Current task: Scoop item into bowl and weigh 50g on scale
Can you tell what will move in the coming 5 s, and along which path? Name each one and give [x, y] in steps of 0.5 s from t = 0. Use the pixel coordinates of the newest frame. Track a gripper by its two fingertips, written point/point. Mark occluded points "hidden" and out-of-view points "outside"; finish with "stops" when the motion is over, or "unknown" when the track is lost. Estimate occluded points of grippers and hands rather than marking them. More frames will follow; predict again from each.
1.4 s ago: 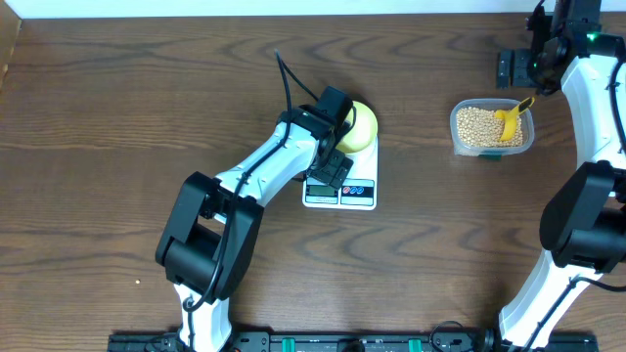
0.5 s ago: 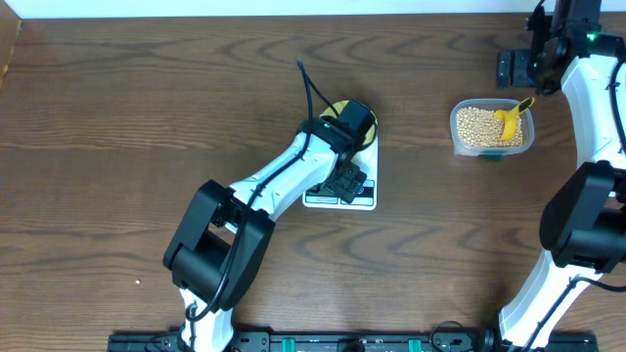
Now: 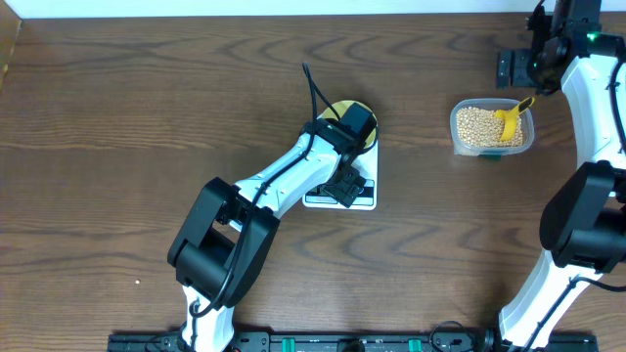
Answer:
robot's left gripper: [309, 171]/[345, 195] [310, 168]/[346, 192] [309, 166]/[344, 189] [309, 165]/[344, 189] [309, 165]/[344, 189] [308, 145]/[347, 167] [261, 128]/[309, 131] [196, 130]/[240, 111] [211, 132]/[257, 125] [226, 137]/[269, 146] [237, 131]/[270, 161]

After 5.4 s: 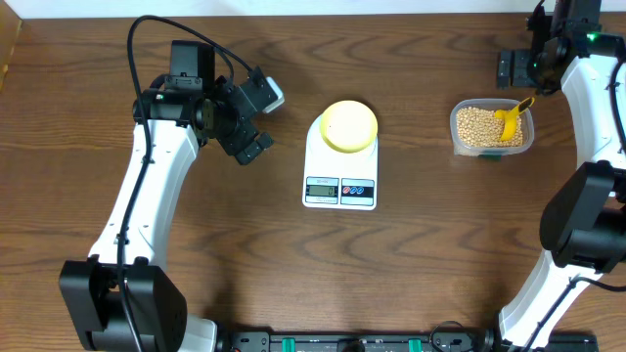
robot's left gripper: [243, 103]/[269, 142] [243, 102]/[269, 142] [244, 102]/[270, 142] [262, 154]/[271, 198] [273, 141]/[271, 189] [286, 136]/[283, 185] [289, 140]/[287, 188] stops

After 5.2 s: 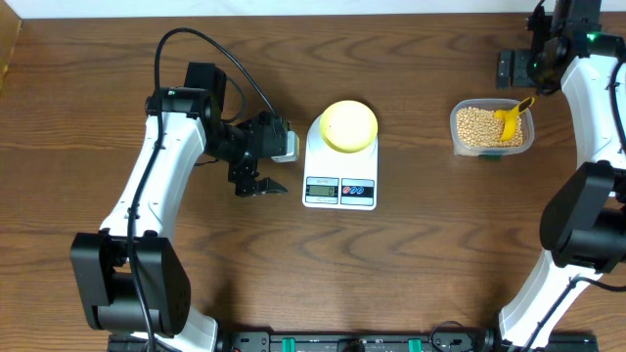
robot's right gripper: [500, 74]/[550, 75] [500, 74]/[550, 75] [498, 74]/[548, 75] [526, 51]/[586, 53] [498, 86]/[548, 94] [505, 95]/[534, 102] [511, 102]/[526, 106] [514, 106]/[522, 107] [508, 108]/[519, 109] [506, 111]/[515, 111] [509, 111]/[509, 111]

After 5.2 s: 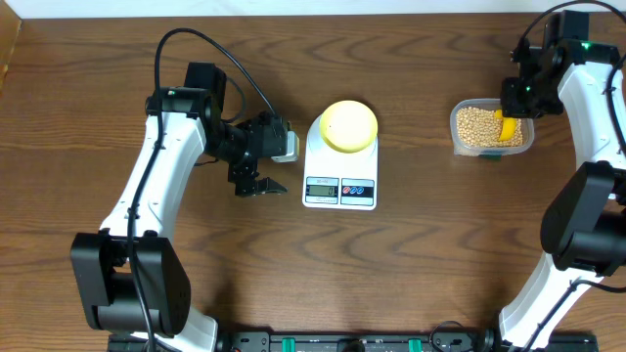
robot's right gripper: [508, 110]/[510, 110] [508, 110]/[509, 110] [509, 111]/[509, 111] [517, 110]/[517, 110] [511, 109]/[511, 109] [505, 109]/[505, 109] [505, 107]/[505, 107] [507, 108]/[507, 108] [509, 108]/[509, 108] [527, 110]/[527, 110] [536, 106]/[536, 106]

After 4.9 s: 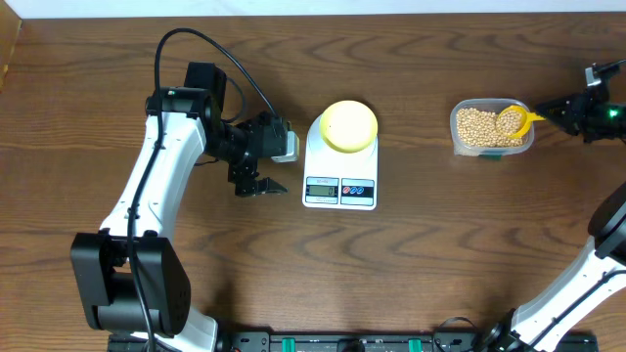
yellow scoop: [517, 120] [514, 110] [513, 101] [514, 91] [515, 86] [514, 84] [498, 83] [456, 84] [407, 89] [374, 98] [358, 105]
robot's right gripper: [537, 108]/[537, 108] [535, 99]/[535, 99] [536, 90]/[536, 90] [539, 82]/[539, 82] [540, 79]/[540, 79] [542, 77]/[542, 77] [523, 74]/[523, 74] [472, 72]/[472, 72] [421, 74]/[421, 74] [388, 82]/[388, 82] [373, 87]/[373, 87]

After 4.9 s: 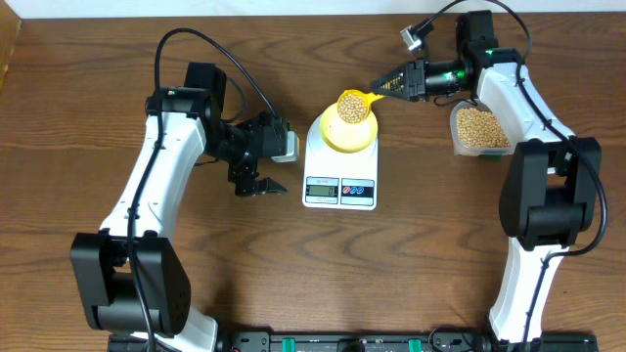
yellow scoop: [358, 105] [359, 105] [360, 111] [349, 121] [343, 122] [345, 117] [346, 113] [347, 111] [347, 109] [348, 106] [349, 103]
robot's right gripper: [372, 87]/[372, 87] [374, 82]/[374, 82] [364, 96]/[364, 96] [349, 107]/[349, 107] [336, 113]/[336, 113] [341, 108]/[341, 108] [348, 99]/[348, 99] [349, 96]/[349, 96] [349, 96]/[349, 96] [349, 96]/[349, 96] [351, 90]/[351, 90]

